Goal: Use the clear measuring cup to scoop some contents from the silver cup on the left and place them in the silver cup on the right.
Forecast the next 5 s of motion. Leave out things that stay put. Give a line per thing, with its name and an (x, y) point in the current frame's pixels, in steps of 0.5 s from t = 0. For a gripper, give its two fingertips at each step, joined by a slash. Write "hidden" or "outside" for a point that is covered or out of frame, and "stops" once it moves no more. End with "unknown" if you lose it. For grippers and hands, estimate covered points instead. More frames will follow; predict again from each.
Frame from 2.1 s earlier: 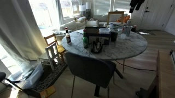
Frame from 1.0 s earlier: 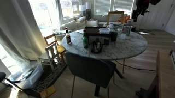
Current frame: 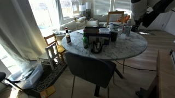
clear measuring cup: (123, 36) (123, 36) (123, 36) (123, 36) (123, 36) hidden hidden hidden (124, 28) (122, 24) (121, 23)
gripper: (143, 22)/(137, 30) (141, 23)/(136, 31) (136, 27)/(133, 35) (132, 30)/(130, 37) (130, 31)/(128, 39) (130, 34)/(128, 38) (129, 36)/(129, 37) (129, 34)/(128, 35) (131, 27)/(131, 27) (128, 22)/(128, 22) (128, 22)/(128, 22)

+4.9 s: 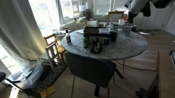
clear measuring cup: (121, 22) (120, 24) (117, 28) (118, 28) (120, 28) (120, 28) (121, 27) (121, 26) (119, 27) (117, 29) (116, 30)
gripper: (128, 22)/(128, 22) (126, 23)/(126, 23) (122, 26)/(122, 26) (124, 26)/(124, 26) (127, 26)/(127, 26) (127, 26)/(127, 26) (127, 25)/(128, 25) (129, 24)/(129, 24) (126, 25)/(126, 25) (124, 27)/(124, 27) (123, 28)/(123, 28)

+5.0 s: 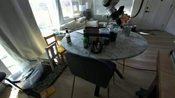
clear measuring cup: (116, 30) (115, 31) (114, 30) (114, 30) (114, 30) (115, 29) (120, 24) (125, 20) (128, 19) (130, 21) (129, 22)
gripper: (123, 28)/(123, 28) (122, 29)/(122, 29) (120, 28)/(120, 28) (120, 27)/(120, 27) (119, 27)/(119, 27) (120, 25)/(120, 26) (123, 22)/(123, 23) (129, 16)/(129, 16) (137, 15)/(137, 15) (139, 18)/(139, 18) (135, 21)/(135, 21)

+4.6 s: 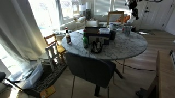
clear measuring cup: (131, 21) (129, 22) (127, 23) (126, 24) (128, 23) (128, 23) (126, 22) (125, 22) (126, 26) (128, 30) hidden
gripper: (138, 19)/(138, 19) (135, 21)/(135, 21) (133, 24)/(133, 24) (132, 24)/(132, 24) (135, 24)/(135, 24) (135, 24)/(135, 24) (133, 22)/(133, 22) (132, 21)/(132, 21) (132, 25)/(132, 26) (134, 30)/(134, 30) (134, 30)/(134, 30)

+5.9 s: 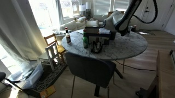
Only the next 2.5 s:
gripper: (129, 32)/(129, 32) (124, 33)/(124, 33) (124, 35)/(123, 35) (123, 35)/(123, 39) (123, 32)/(124, 39) (130, 29)/(130, 35)

